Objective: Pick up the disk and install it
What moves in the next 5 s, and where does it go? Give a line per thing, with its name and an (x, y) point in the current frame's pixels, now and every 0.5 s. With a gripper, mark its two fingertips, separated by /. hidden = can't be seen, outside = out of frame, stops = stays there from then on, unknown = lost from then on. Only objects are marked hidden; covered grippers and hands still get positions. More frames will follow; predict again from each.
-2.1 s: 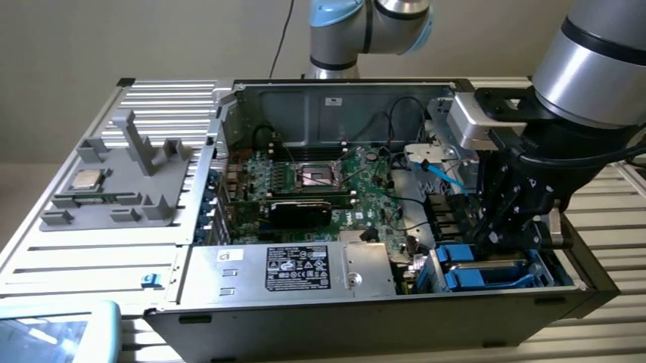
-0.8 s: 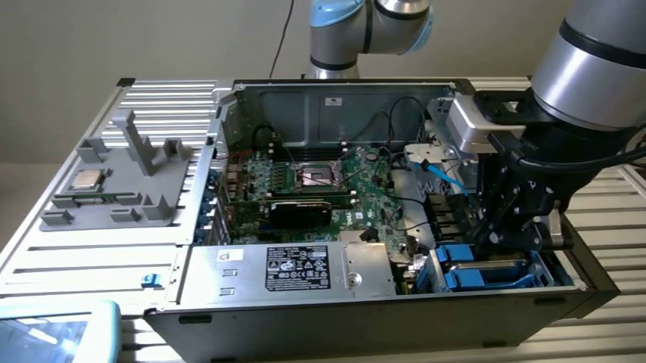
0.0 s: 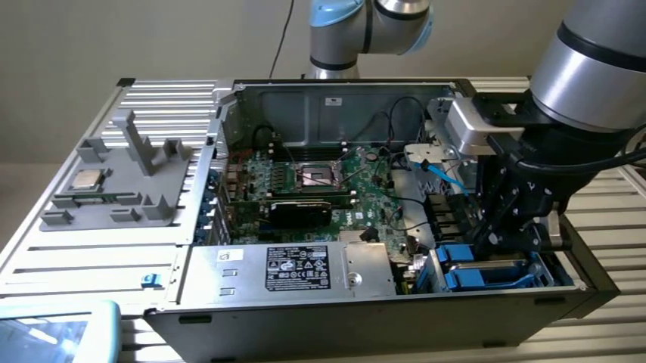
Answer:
gripper: (483, 239)/(485, 244) (483, 239)/(485, 244) (484, 239)/(486, 244) (485, 240)/(487, 245) (484, 242)/(486, 246) (484, 242)/(486, 246) (483, 238)/(488, 249) (488, 231)/(494, 242) (498, 221)/(504, 232) (505, 217)/(512, 228) (505, 217)/(512, 228)

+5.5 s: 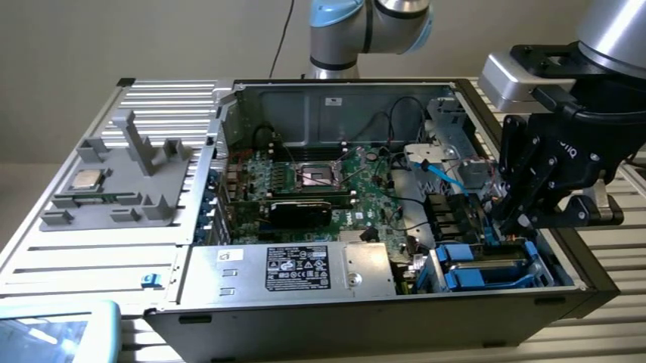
gripper: (505, 217)/(512, 228) (505, 217)/(512, 228) (505, 217)/(512, 228) (507, 214)/(514, 224) (511, 214)/(511, 214) (510, 209)/(510, 209) stops

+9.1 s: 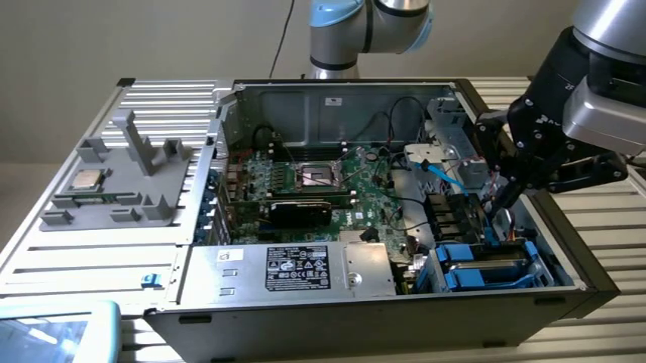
gripper: (504, 198)/(505, 198) (504, 198)/(504, 198) (504, 198)/(504, 198) (503, 198)/(504, 199) (503, 199)/(504, 199) (503, 199)/(504, 199) (503, 199)/(504, 199) (505, 202)/(506, 202) (505, 208)/(506, 208) (504, 212)/(505, 212) (506, 216)/(506, 216)

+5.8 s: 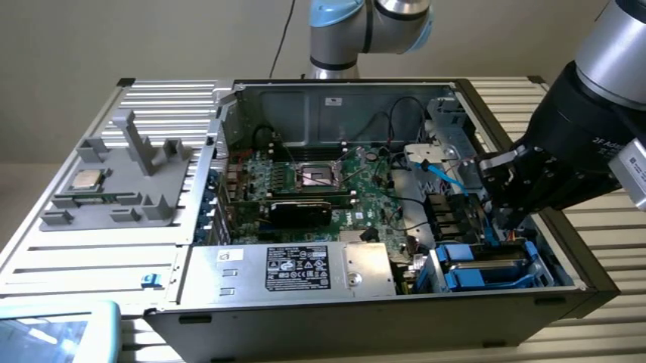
gripper: (505, 220)/(506, 220) (503, 223)/(503, 223) (501, 227)/(502, 227) (502, 230)/(503, 230) (501, 232)/(502, 232) (501, 234)/(502, 234) (498, 235)/(498, 235) (497, 235)/(497, 235) stops

